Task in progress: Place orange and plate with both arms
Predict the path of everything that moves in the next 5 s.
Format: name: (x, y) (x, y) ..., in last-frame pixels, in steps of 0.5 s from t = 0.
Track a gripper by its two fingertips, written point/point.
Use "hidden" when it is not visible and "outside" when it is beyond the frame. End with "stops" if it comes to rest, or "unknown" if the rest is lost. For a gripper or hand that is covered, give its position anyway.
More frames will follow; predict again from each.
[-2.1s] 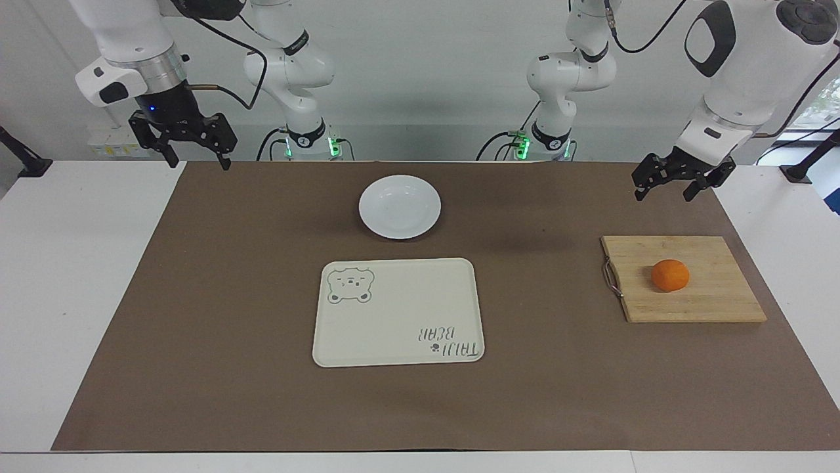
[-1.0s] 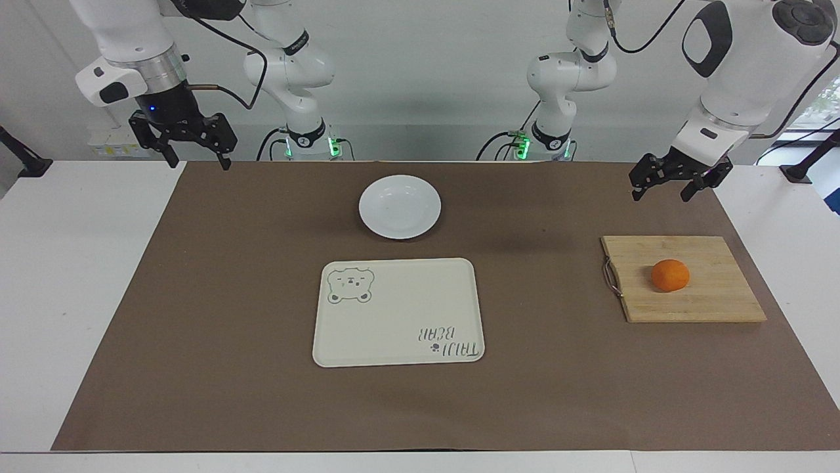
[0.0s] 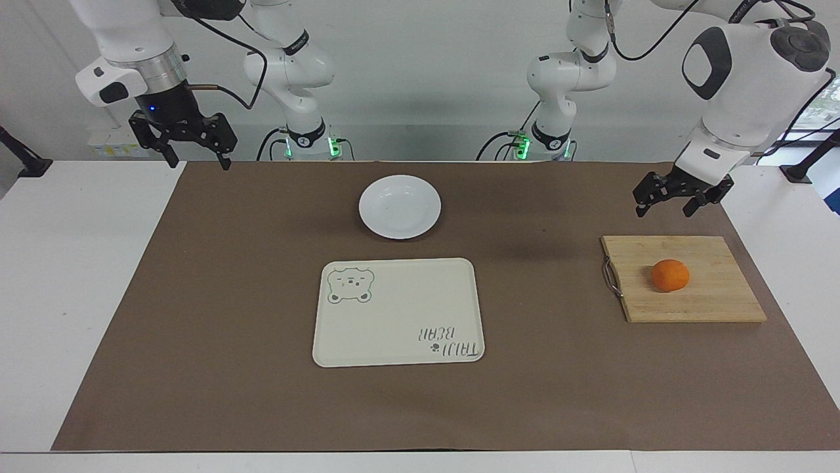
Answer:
orange: (669, 275) (669, 275) (669, 275) (670, 275) (671, 278) (673, 284) (679, 282) (689, 276) (668, 263) (606, 252) (498, 228)
robot's left gripper: (643, 215)/(687, 215) (653, 252)/(693, 250) (659, 267)/(697, 265) (656, 273)/(691, 272) (653, 278)/(688, 279) (654, 281)/(680, 282) (659, 279)/(686, 280) (668, 271)/(696, 272) (646, 255)/(677, 259) (588, 245)/(619, 253) (487, 223)/(514, 230)
robot's right gripper: (177, 164)/(226, 167) (177, 164)/(226, 167) (177, 164)/(226, 167) (177, 164)/(226, 167) (177, 164)/(226, 167) (177, 164)/(226, 167) (177, 164)/(226, 167) (173, 164)/(222, 167) (164, 163)/(212, 167) (161, 162)/(209, 167) (158, 162)/(205, 167)

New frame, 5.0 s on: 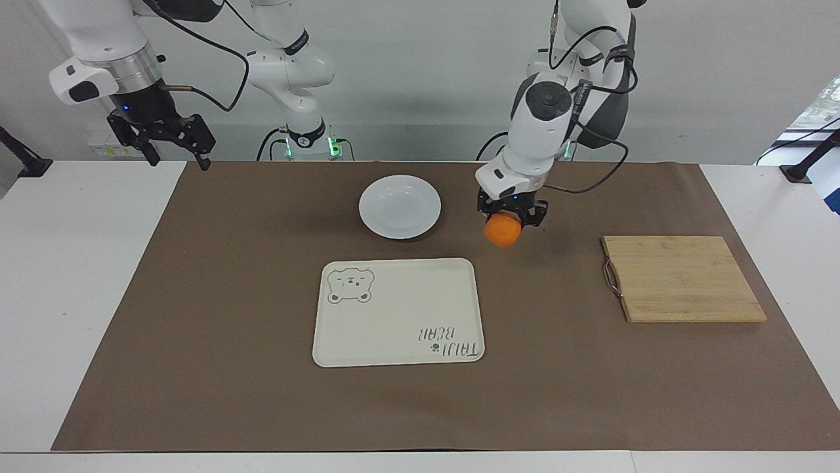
orange: (503, 229) (448, 222) (402, 219) (403, 215) (410, 216) (409, 216) (402, 217) (398, 218) stops
robot's left gripper: (491, 224)/(519, 231) (439, 217)/(463, 227) (391, 215)/(413, 224) (386, 215)/(417, 224) (425, 218)/(461, 223) (495, 240)/(534, 240) (552, 249)/(593, 249) (622, 241)/(664, 240) (645, 216)/(687, 214) (627, 206)/(670, 206) (628, 206)/(671, 206)
robot's right gripper: (158, 162)/(205, 167) (165, 163)/(213, 167) (165, 163)/(213, 167) (165, 163)/(213, 167) (165, 161)/(213, 165) (177, 156)/(224, 159) (242, 181)/(280, 176) (300, 214)/(326, 201) (336, 213)/(356, 198) (351, 209)/(367, 194) (364, 211)/(378, 199)

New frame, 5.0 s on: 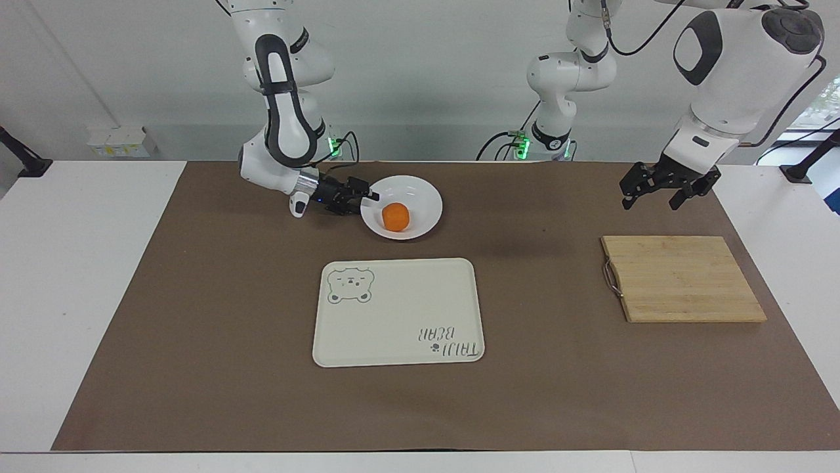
orange: (395, 217) (396, 218) (398, 224) (400, 236) (399, 279) (405, 303) (420, 294) (408, 282) (391, 275) (398, 275) (409, 282)
white plate: (402, 206) (402, 208) (403, 213) (407, 225) (409, 265) (403, 295) (397, 298) stops
robot's left gripper: (628, 206)/(672, 206) (634, 193)/(677, 192) (638, 183)/(681, 182) (646, 177)/(689, 175) stops
robot's right gripper: (364, 211)/(378, 199) (373, 210)/(376, 208) (374, 213)/(375, 212) (376, 222)/(377, 221) (374, 257)/(375, 256) (370, 291)/(371, 291) (365, 291)/(366, 291) (352, 294)/(368, 288) (295, 291)/(329, 282) (254, 261)/(294, 258) (238, 226)/(278, 227)

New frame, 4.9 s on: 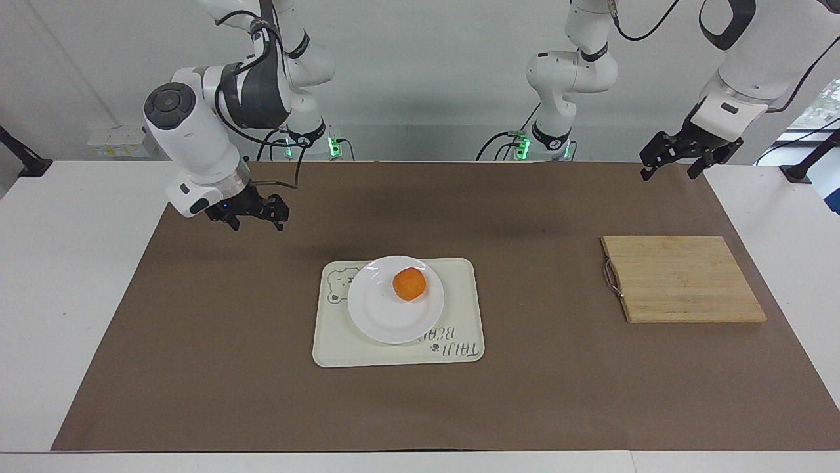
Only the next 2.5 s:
robot's right gripper: (239, 227)/(279, 228) (211, 222)/(250, 223) (176, 195)/(220, 195) (167, 148)/(217, 150) (173, 143)/(222, 145) (183, 139)/(231, 140)

